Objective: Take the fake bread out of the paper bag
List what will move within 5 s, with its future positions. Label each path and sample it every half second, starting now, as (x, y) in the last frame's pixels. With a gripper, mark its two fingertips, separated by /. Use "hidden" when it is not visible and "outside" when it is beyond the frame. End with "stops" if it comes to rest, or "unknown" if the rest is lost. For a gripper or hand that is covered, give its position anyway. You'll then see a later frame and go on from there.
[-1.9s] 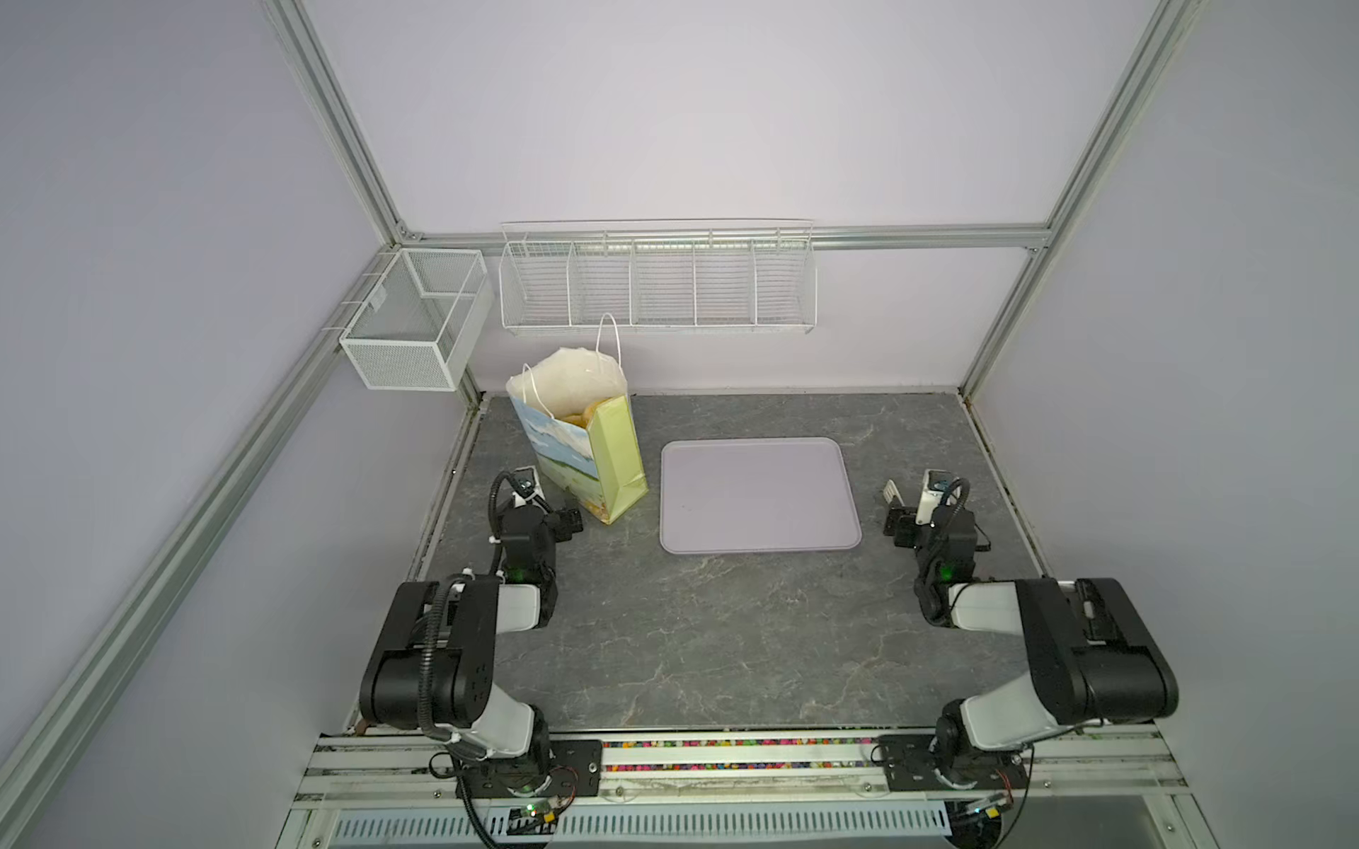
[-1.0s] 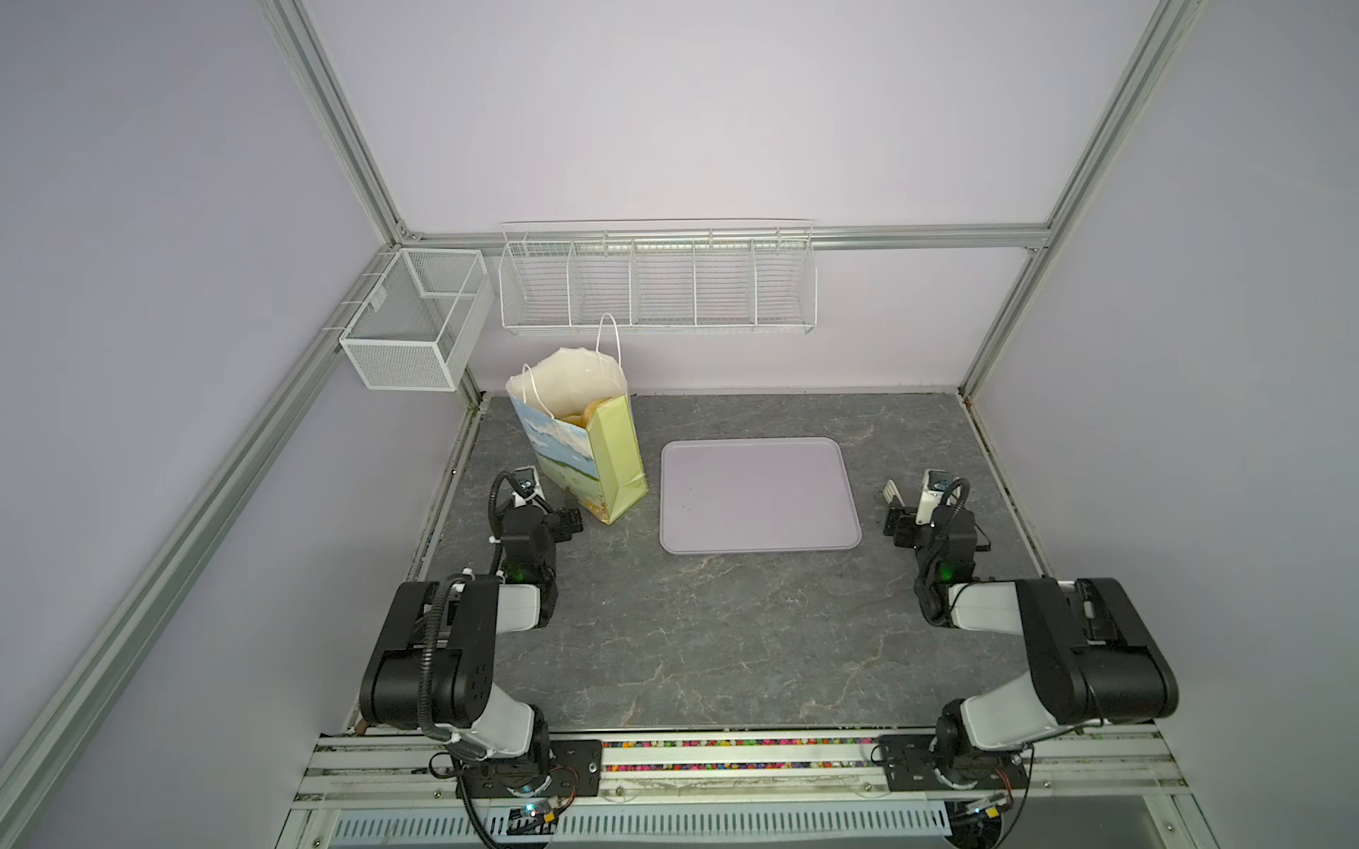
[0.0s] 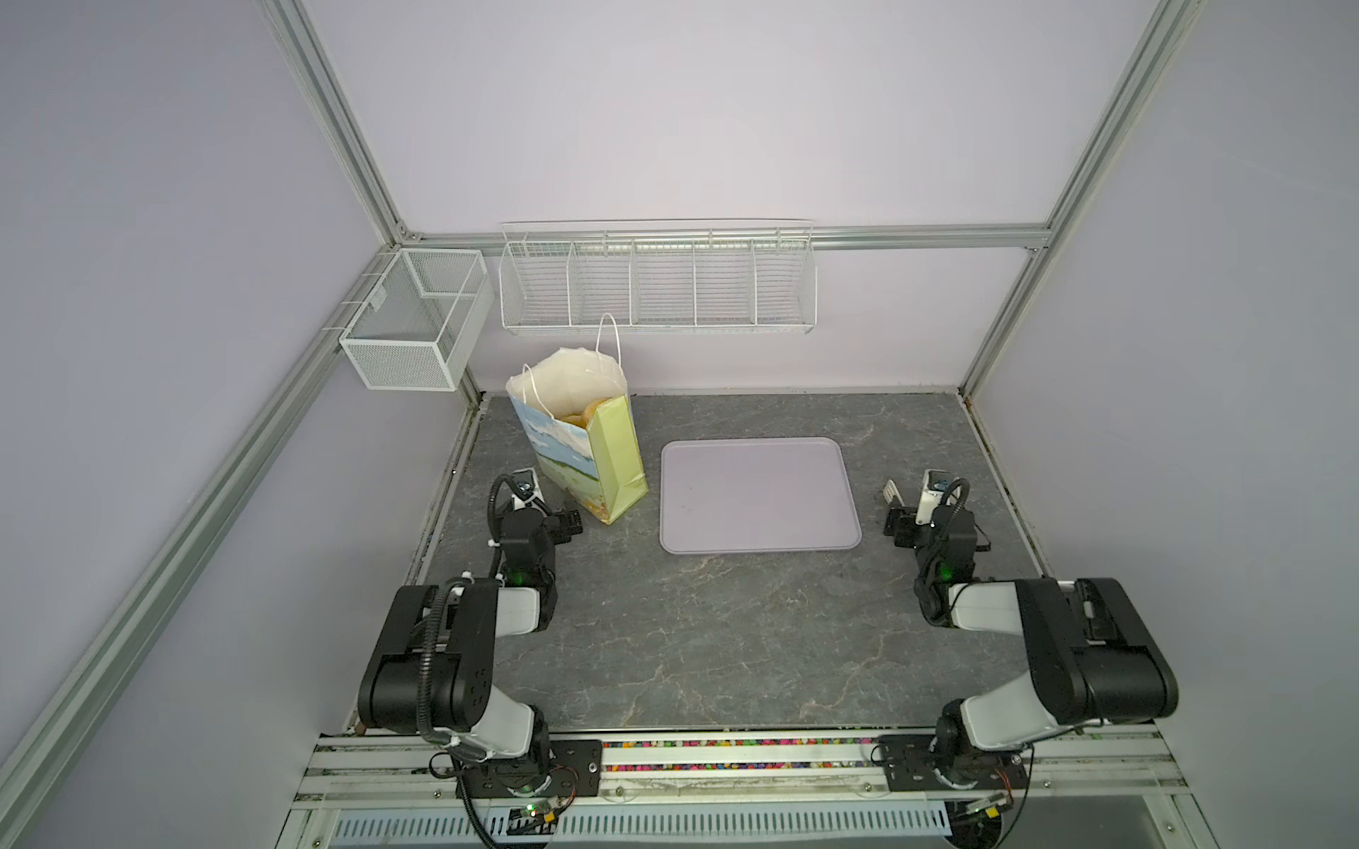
cream slotted tongs: (919, 537) (919, 537) (919, 537) (918, 539) (917, 539) (919, 539) (918, 542) (866, 573) (783, 617) (751, 634) (754, 633)
left gripper: (548, 501)/(575, 503) (550, 499)/(574, 503) (638, 526)/(655, 525) (686, 548)/(699, 548) (694, 552)/(707, 552) (699, 551)/(712, 551) (703, 550)/(716, 550) (682, 543)/(695, 545) (643, 560)/(654, 573) (636, 573)/(647, 591) (653, 576)/(664, 594)
right gripper: (890, 509)/(913, 507) (899, 476)/(911, 461) (899, 517)/(908, 495) (903, 542)/(927, 531) (903, 552)/(934, 544) (901, 548)/(936, 541) (896, 547)/(932, 541) (831, 593)/(863, 581) (743, 647)/(772, 629) (717, 670)/(744, 651) (733, 676)/(759, 658)

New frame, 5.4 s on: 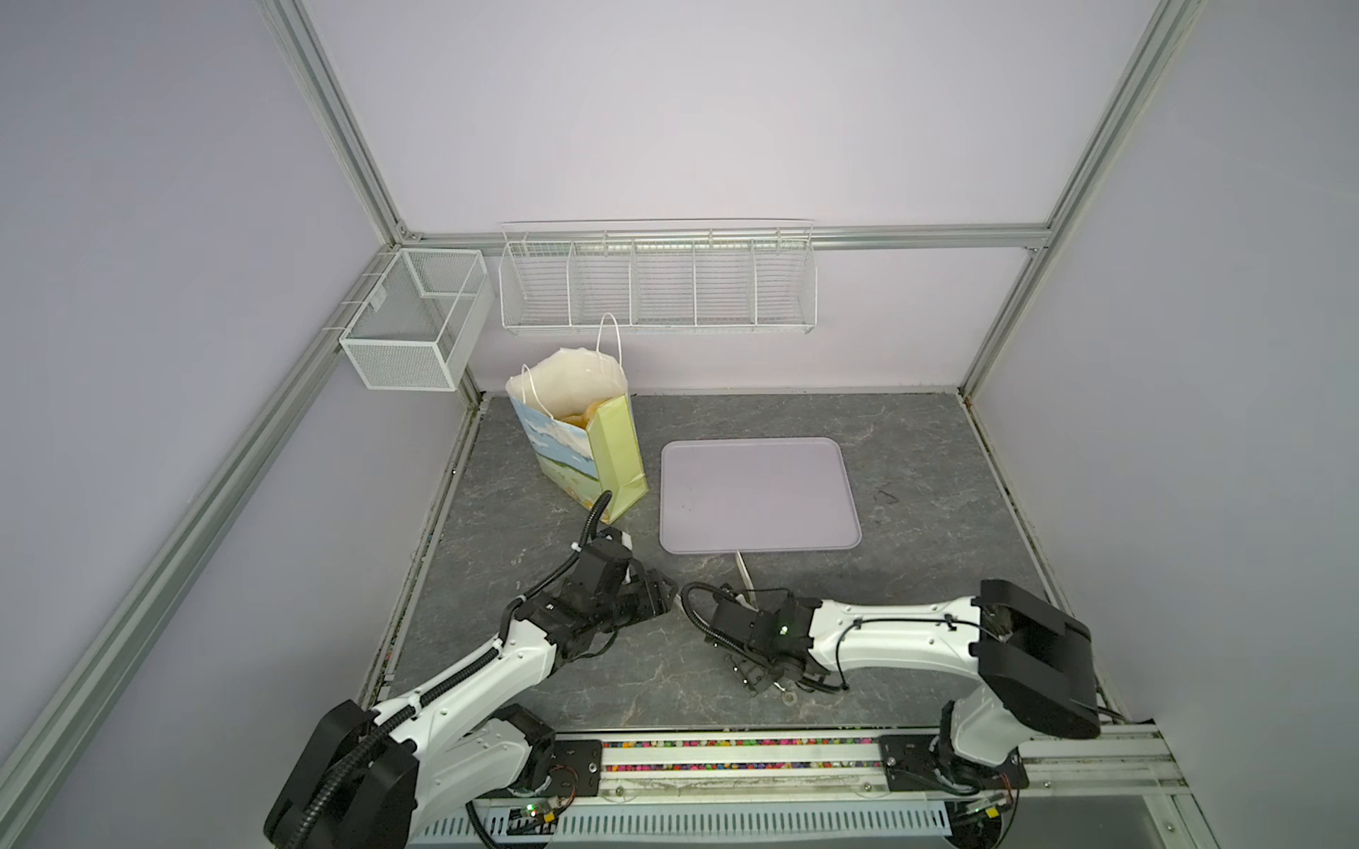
cream slotted tongs: (756, 633) (752, 633) (747, 635) (761, 589) (760, 559) (743, 543) (733, 535) (726, 537) (723, 531) (721, 526) (726, 520)
left gripper: (667, 579)/(677, 596) (671, 576)/(681, 593) (671, 575)/(682, 592) (694, 545)/(703, 553) (716, 517)/(724, 526) (727, 506)/(733, 515) (730, 503)/(735, 512) (733, 501)/(735, 509) (729, 493)/(732, 501) (725, 487)/(729, 496) (715, 482)/(720, 492)
right gripper: (745, 681)/(771, 664) (742, 679)/(769, 662) (750, 679)/(773, 664) (763, 626)/(782, 617) (762, 593)/(778, 585) (744, 578)/(758, 569) (730, 571)/(743, 562) (724, 575)/(739, 565) (714, 572)/(737, 547) (707, 566)/(732, 543) (708, 557)/(732, 543)

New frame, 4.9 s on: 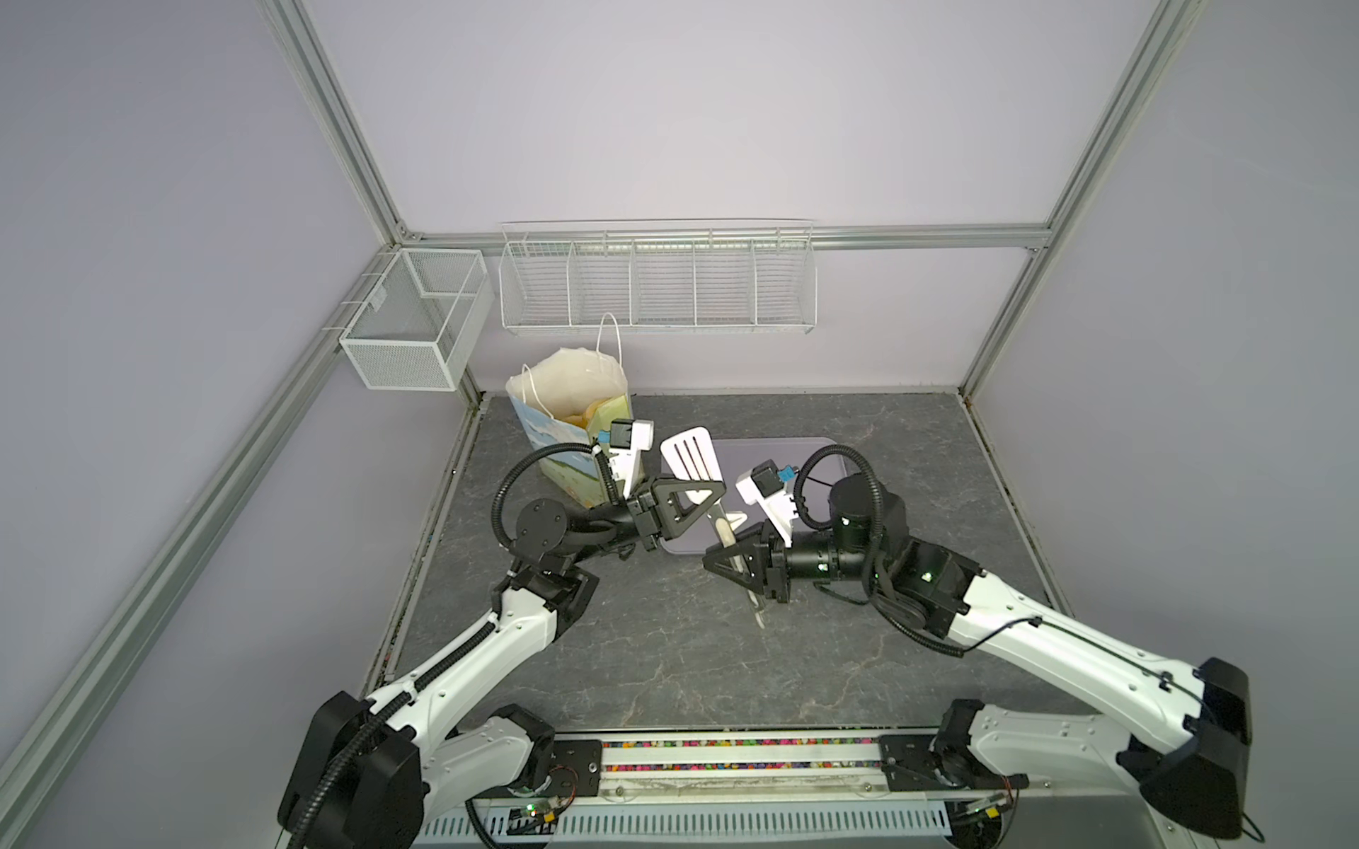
printed paper bag: (580, 435) (580, 435) (580, 435) (580, 435) (580, 435) (578, 438) (564, 457) (546, 495) (584, 510) (605, 526) (608, 535)
cream slotted tongs: (720, 522) (779, 505) (795, 510) (811, 516) (822, 521) (818, 526) (819, 531) (815, 539) (807, 559) (786, 573) (731, 590)
round bread bun: (582, 424) (582, 424) (582, 424) (582, 424) (582, 424) (577, 429) (563, 457) (571, 515) (600, 531) (624, 545) (622, 555)
golden croissant: hidden hidden hidden hidden hidden hidden hidden (549, 486) (586, 508) (607, 533) hidden
left gripper: (722, 484)/(726, 492) (633, 435)/(641, 456) (603, 424)/(612, 440) (574, 414)/(584, 423) (549, 407)/(559, 411) (542, 418)/(550, 422) (529, 433)/(535, 438) (532, 449)/(539, 453) (587, 476)/(593, 480) (622, 501)/(629, 505) (621, 512)/(627, 516)
right gripper: (703, 560)/(726, 545) (758, 537)/(781, 529) (776, 540)/(798, 532) (793, 543)/(815, 536) (806, 547)/(827, 540) (802, 553)/(823, 547) (803, 559)/(825, 552) (796, 565)/(819, 558) (791, 585)/(812, 578) (773, 601)/(794, 592) (720, 620)/(744, 608)

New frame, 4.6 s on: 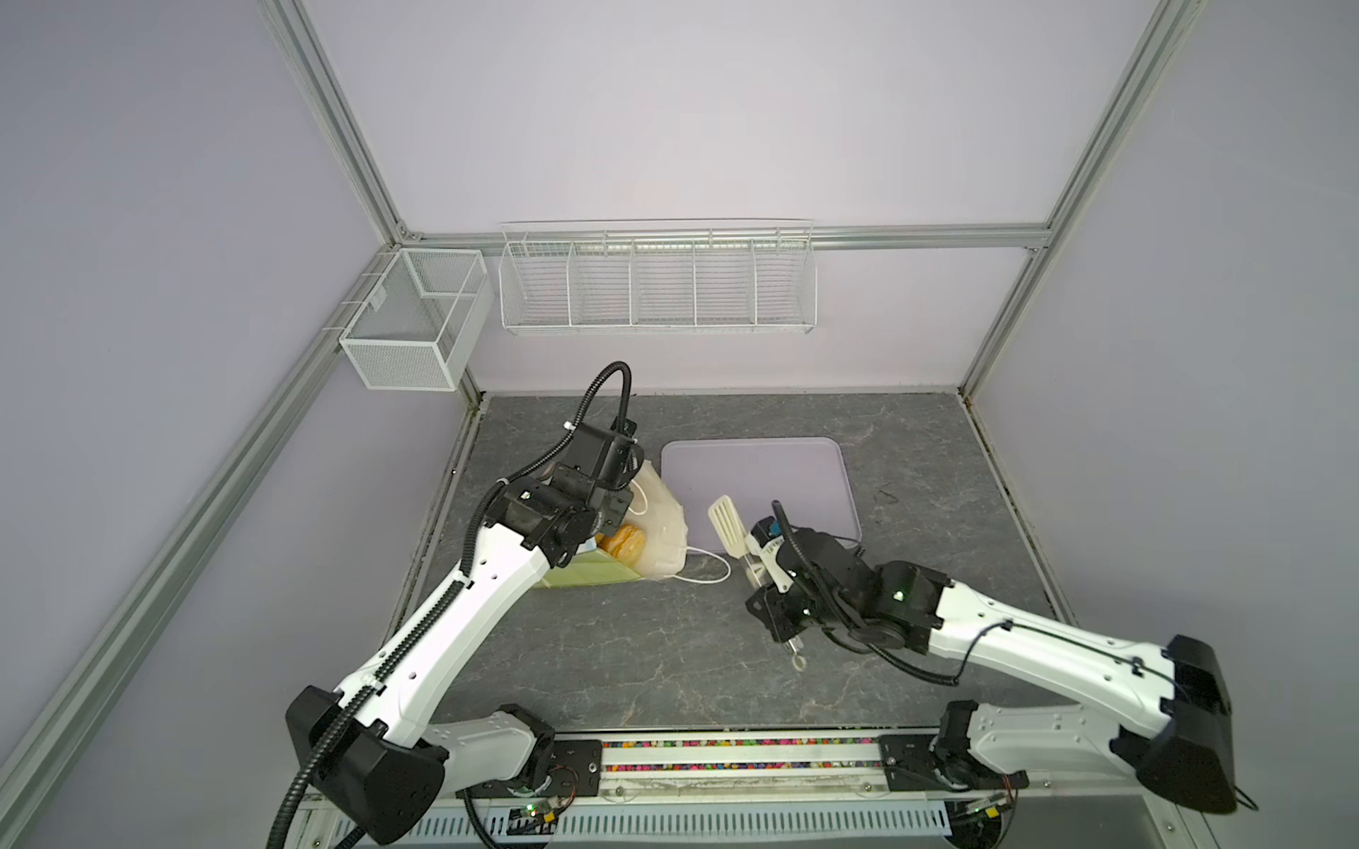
cream slotted tongs: (758, 577) (721, 594) (693, 607) (685, 608) (673, 612) (676, 619) (691, 618) (716, 610) (766, 576) (813, 519) (784, 502)
round bread bun: (624, 545) (622, 559) (621, 569) (625, 569) (625, 573) (627, 577) (632, 570) (659, 553) (706, 504) (773, 460) (747, 456)
left gripper: (620, 501)/(626, 505) (621, 516)/(628, 520) (623, 526)/(629, 531) (625, 526)/(632, 531) (625, 529)/(632, 534) (624, 533)/(631, 537) (628, 531)/(634, 535) (637, 523)/(643, 527) stops
right gripper: (747, 607)/(769, 596) (711, 624)/(734, 612) (682, 637)/(708, 624) (673, 638)/(701, 626) (661, 644)/(688, 632) (663, 650)/(690, 639) (679, 648)/(704, 635) (707, 639)/(731, 627) (751, 607)/(776, 596) (795, 542)/(820, 534) (771, 524)/(795, 515)

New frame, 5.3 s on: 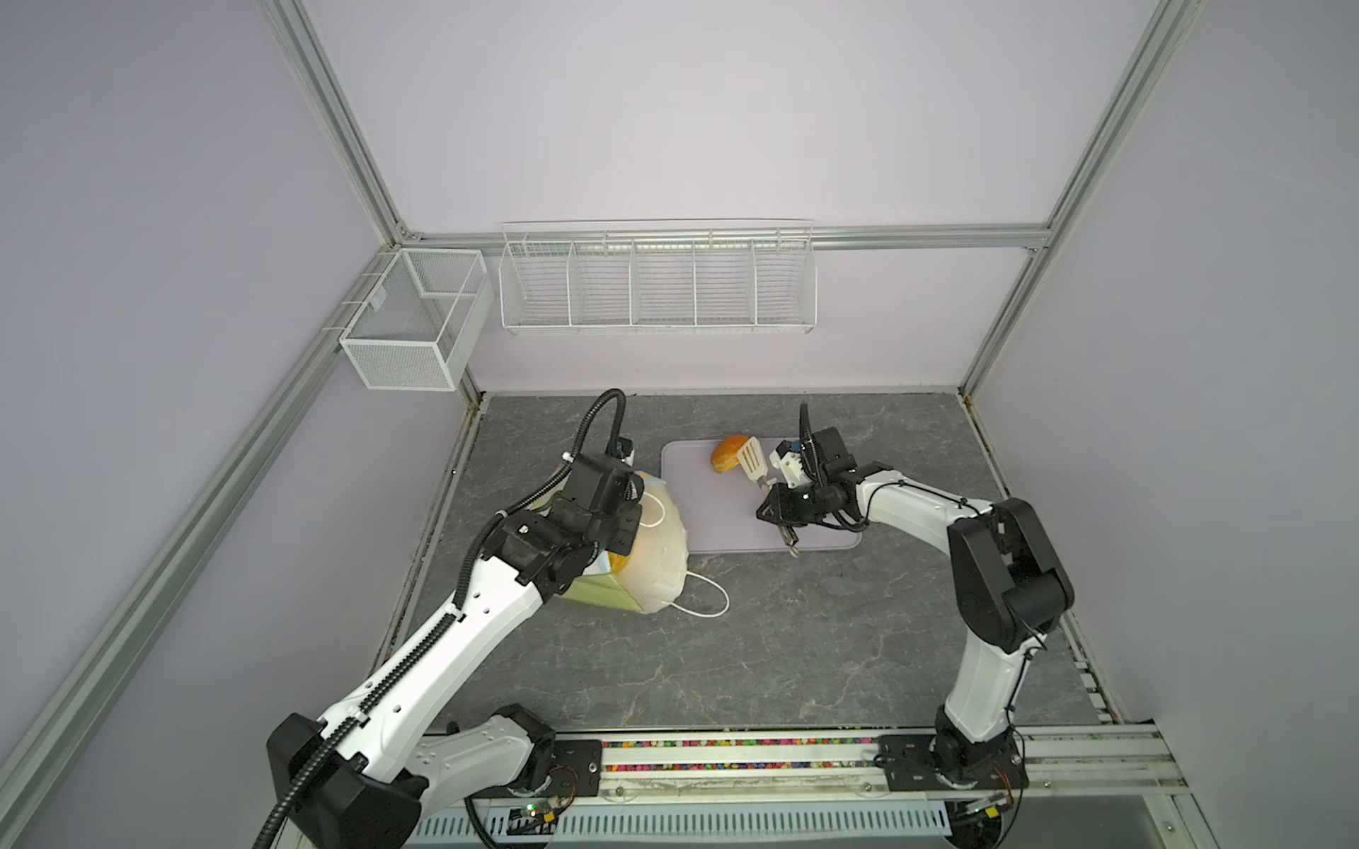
printed paper bag: (612, 545) (612, 545) (613, 547) (617, 551) (621, 558) (624, 568) stops
cream slotted tongs: (769, 492) (784, 498) (790, 507) (780, 535) (757, 603) (718, 638) (682, 635) (671, 624) (659, 608) (668, 601) (688, 599)
golden croissant: (618, 552) (620, 552) (621, 552) (625, 556) (629, 564) (634, 569) (638, 568) stops
left gripper: (633, 518)/(639, 522) (633, 518)/(639, 522) (633, 519)/(639, 523) (632, 523)/(639, 528) (631, 531)/(637, 535) (631, 540)/(638, 544) stops
right gripper: (758, 514)/(781, 505) (770, 523)/(795, 515) (777, 533)/(803, 524) (768, 564)/(795, 552) (750, 636)/(776, 621) (708, 667)/(736, 654) (675, 667)/(703, 652) (663, 659)/(690, 645) (650, 641)/(678, 630) (660, 633)/(687, 621) (679, 630)/(705, 618)

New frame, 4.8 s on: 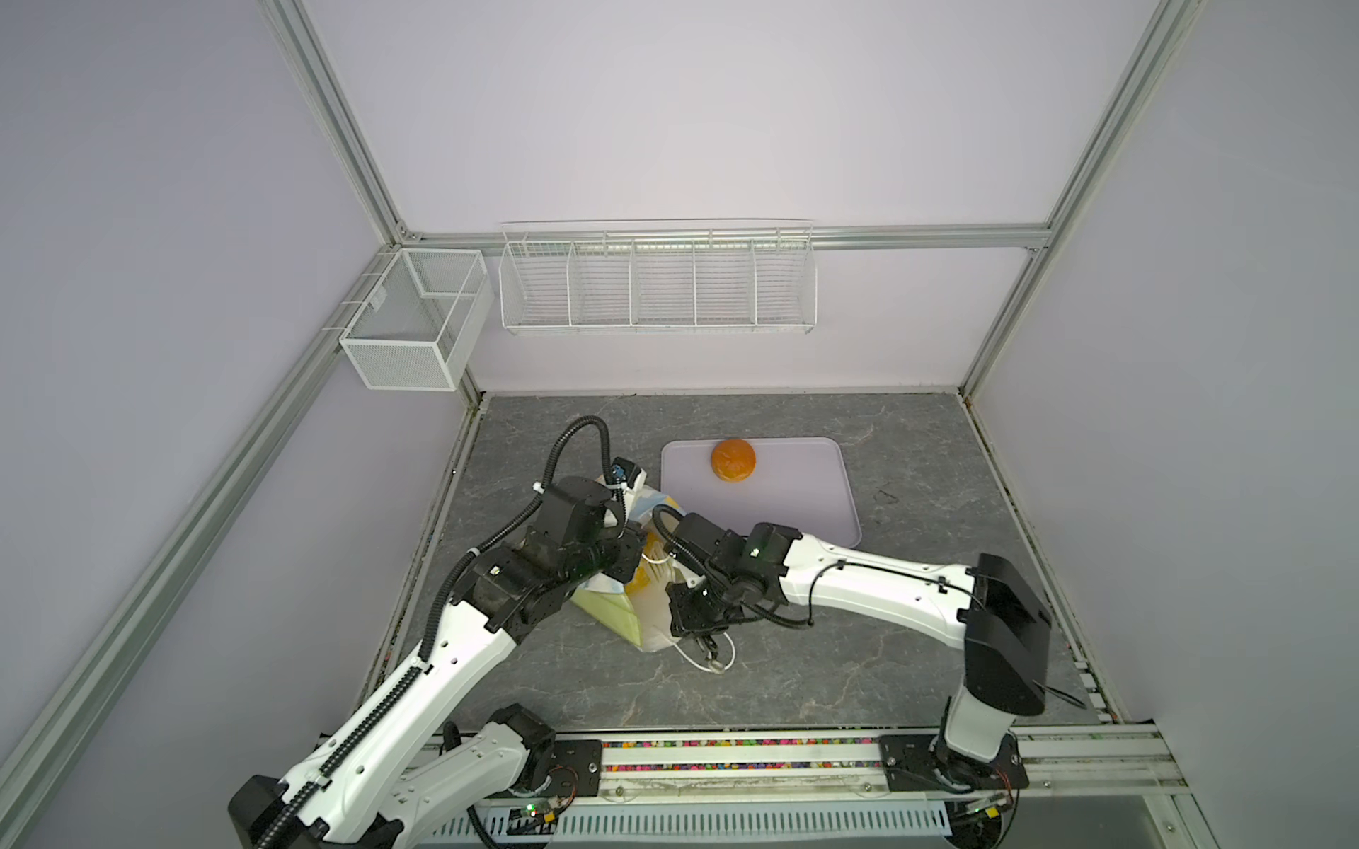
cream slotted tongs: (682, 599) (699, 599) (685, 603) (672, 599) (666, 591) (683, 588) (700, 608) (744, 584) (795, 548) (819, 519) (815, 515)
golden croissant: (643, 562) (648, 560) (649, 559) (651, 557) (652, 554) (652, 554) (659, 561) (697, 519) (753, 476) (800, 479) hidden
left gripper: (635, 545)/(641, 550) (637, 541)/(643, 545) (637, 541)/(643, 545) (637, 541)/(643, 545) (637, 541)/(643, 545) (637, 541)/(643, 545) (640, 531)/(647, 535) (641, 520)/(648, 524) stops
right gripper: (671, 628)/(699, 618) (690, 633)/(716, 620) (675, 637)/(700, 624) (661, 634)/(688, 621) (655, 626)/(683, 613) (669, 622)/(697, 610) (692, 641)/(718, 626) (734, 616)/(760, 604) (782, 578)/(807, 567) (806, 549)/(832, 539) (803, 545)/(828, 534)

